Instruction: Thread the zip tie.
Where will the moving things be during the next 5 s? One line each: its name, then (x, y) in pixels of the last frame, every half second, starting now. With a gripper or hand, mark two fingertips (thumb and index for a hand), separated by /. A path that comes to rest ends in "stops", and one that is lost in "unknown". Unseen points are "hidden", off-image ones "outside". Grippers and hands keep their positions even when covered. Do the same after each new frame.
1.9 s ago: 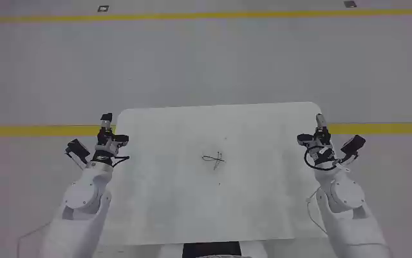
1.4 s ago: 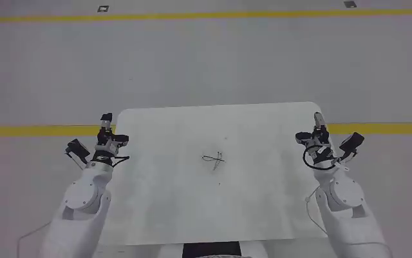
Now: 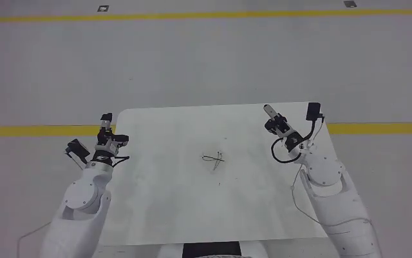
black zip tie: (214, 159) (214, 159) (214, 159) (214, 159) (214, 159) (214, 159) (214, 159) (213, 159) (213, 159) (210, 164) (208, 168)
curved black zip tie: (212, 159) (212, 159) (212, 159) (212, 159) (212, 159) (212, 159) (212, 159) (212, 159) (212, 159) (208, 166) (205, 170)
black zip tie: (218, 161) (218, 161) (218, 161) (218, 161) (218, 161) (218, 161) (217, 161) (217, 161) (217, 161) (214, 168) (213, 171)
robot's right gripper: (266, 105)/(270, 121) (217, 126)/(238, 128) (212, 129)/(234, 128) (198, 149)/(223, 138) (198, 160)/(221, 140) (199, 168)/(220, 146) (202, 168)/(218, 142) (204, 166)/(220, 141) (204, 170)/(220, 145) (209, 162)/(215, 153) (210, 156)/(213, 151)

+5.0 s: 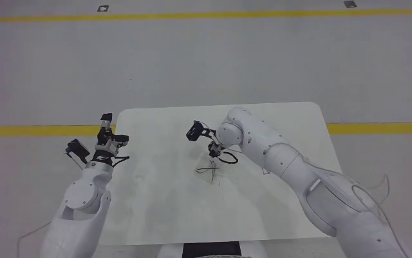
robot's right gripper: (210, 156)/(213, 151) (206, 165)/(207, 165) (205, 171)/(205, 171) (204, 173)/(204, 173) (205, 171)/(205, 171) (204, 170)/(205, 170) (204, 171)/(205, 168) (202, 172)/(205, 166) (203, 174)/(207, 164) (204, 177)/(208, 167) (206, 169)/(206, 169)

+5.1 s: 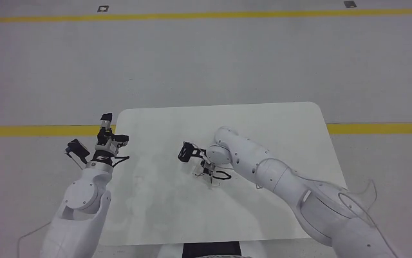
robot's right gripper: (206, 169)/(206, 169) (203, 177)/(206, 168) (203, 175)/(205, 168) (202, 175)/(205, 167) (203, 174)/(205, 168) (203, 176)/(205, 167) (204, 171)/(204, 171) stops

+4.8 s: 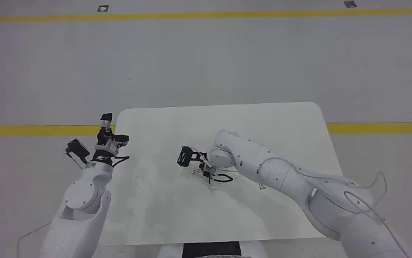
black zip tie: (204, 170) (202, 168) (196, 163) (190, 158) (178, 126) (174, 112) (178, 103) (180, 103) (182, 99) (179, 101) (177, 102)
robot's left gripper: (123, 137)/(108, 115) (123, 137)/(108, 115) (123, 137)/(108, 115) (123, 137)/(108, 115) (123, 137)/(108, 115) (123, 137)/(108, 115) (123, 137)/(108, 115) (123, 137)/(108, 115) (123, 137)/(108, 115) (116, 128)/(120, 115) (115, 124)/(132, 120)
robot's right gripper: (204, 172)/(204, 171) (202, 169)/(202, 169) (193, 163)/(193, 163) (191, 161)/(191, 161) (176, 124)/(176, 124) (173, 110)/(173, 110) (177, 102)/(178, 103) (179, 102)/(179, 102) (180, 98)/(181, 98) (178, 100)/(179, 100) (176, 102)/(176, 102)

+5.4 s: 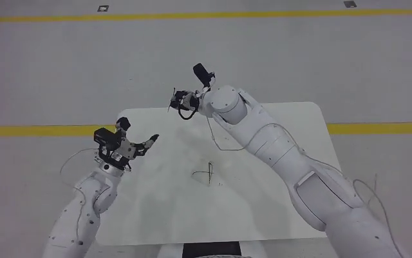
black zip tie: (172, 100) (167, 100) (165, 101) (165, 103) (164, 105) (164, 105) (162, 105) (160, 107) stops
robot's left gripper: (123, 118)/(158, 137) (129, 114)/(163, 139) (128, 102)/(162, 127) (128, 101)/(161, 125) (130, 101)/(162, 125) (132, 100)/(163, 125) (141, 104)/(158, 119) (145, 106)/(159, 119) (148, 109)/(156, 117) (151, 114)/(153, 116) (152, 115)/(152, 115)
robot's right gripper: (171, 99)/(171, 99) (166, 99)/(167, 100) (164, 100)/(165, 100) (164, 103)/(165, 103) (163, 105)/(163, 105) (163, 105)/(163, 106) (162, 103)/(162, 103) (159, 106)/(159, 106) stops

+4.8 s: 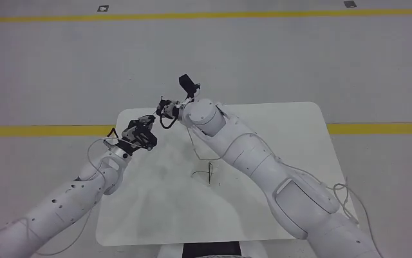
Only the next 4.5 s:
black zip tie: (157, 108) (157, 111) (158, 109) (159, 107) (158, 107) (156, 106) (156, 106) (153, 110) (151, 117) (151, 127)
robot's left gripper: (151, 115)/(152, 115) (152, 115)/(152, 115) (153, 113)/(153, 113) (150, 113)/(151, 113) (144, 114)/(145, 114) (146, 112)/(146, 112) (145, 112)/(145, 112) (139, 114)/(139, 113) (141, 119)/(141, 119) (139, 133)/(139, 133)
robot's right gripper: (158, 106)/(158, 107) (151, 100)/(165, 113) (159, 90)/(180, 113) (161, 90)/(182, 113) (171, 92)/(187, 115) (168, 97)/(184, 118) (179, 100)/(187, 121) (176, 105)/(183, 125) (176, 104)/(181, 125) (176, 109)/(176, 132)

